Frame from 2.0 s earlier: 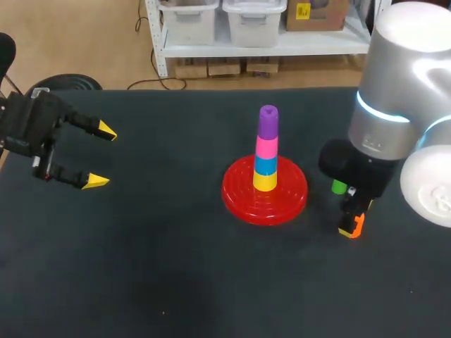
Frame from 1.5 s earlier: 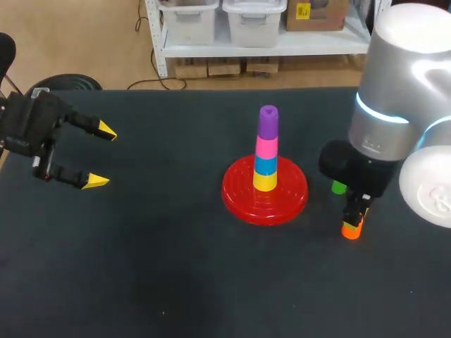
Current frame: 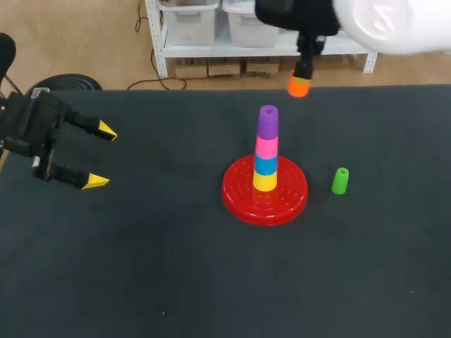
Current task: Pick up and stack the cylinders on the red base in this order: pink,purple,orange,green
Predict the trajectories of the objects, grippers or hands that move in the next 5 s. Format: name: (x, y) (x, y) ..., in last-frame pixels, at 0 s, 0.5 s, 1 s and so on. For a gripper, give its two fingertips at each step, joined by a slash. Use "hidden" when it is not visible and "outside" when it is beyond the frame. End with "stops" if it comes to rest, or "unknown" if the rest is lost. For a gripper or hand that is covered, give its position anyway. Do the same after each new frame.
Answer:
orange cylinder: (300, 80) (279, 82) (273, 85) (271, 88) (271, 92) (272, 96) stops
robot's right gripper: (301, 81)/(304, 67) (279, 83)/(281, 71) (274, 87)/(276, 76) (270, 84)/(272, 72) (271, 93)/(273, 80) (273, 97)/(275, 85) (270, 94)/(272, 82) (273, 97)/(274, 86) stops

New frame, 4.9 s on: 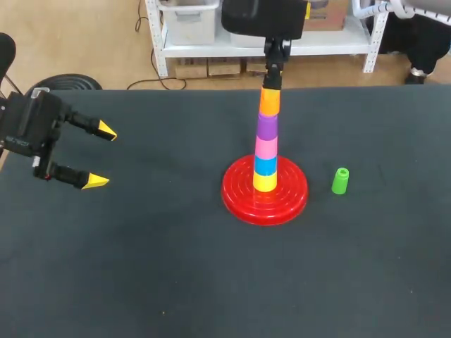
robot's right gripper: (271, 98)/(272, 87) (270, 95)/(272, 85) (270, 96)/(272, 86) (272, 96)/(273, 86) (272, 100)/(273, 90) (272, 100)/(273, 91) (272, 103)/(273, 94) (268, 103)/(271, 80) (303, 107)/(315, 77) (339, 153)/(355, 125) (343, 178)/(360, 151)

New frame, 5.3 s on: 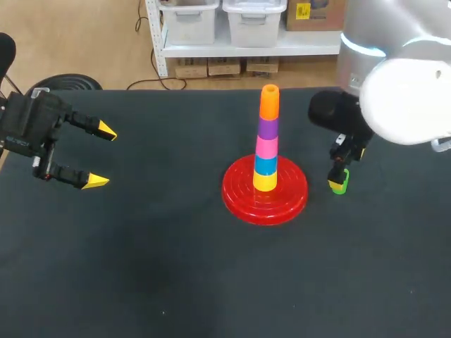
green cylinder: (340, 181) (340, 181) (340, 181) (340, 181) (340, 181) (340, 181) (340, 181) (340, 176) (343, 142) (325, 112) (302, 85)
robot's right gripper: (338, 187)/(355, 159) (339, 185)/(356, 158) (341, 187)/(357, 162) (339, 189)/(355, 163) (337, 191)/(353, 165) (337, 191)/(352, 165) (340, 184)/(347, 172) (341, 178)/(346, 170) (344, 145)/(348, 136) (335, 82)/(339, 72) (300, 51)/(303, 40)

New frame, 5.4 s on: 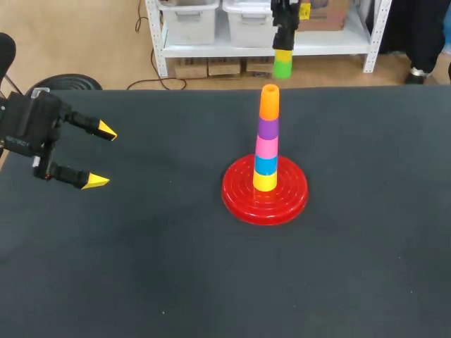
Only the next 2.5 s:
green cylinder: (283, 63) (278, 70) (274, 73) (273, 74) (273, 79) (273, 78)
robot's right gripper: (285, 58)/(287, 48) (276, 63)/(278, 54) (276, 72)/(279, 63) (272, 67)/(274, 58) (275, 74)/(277, 66) (274, 76)/(276, 67)

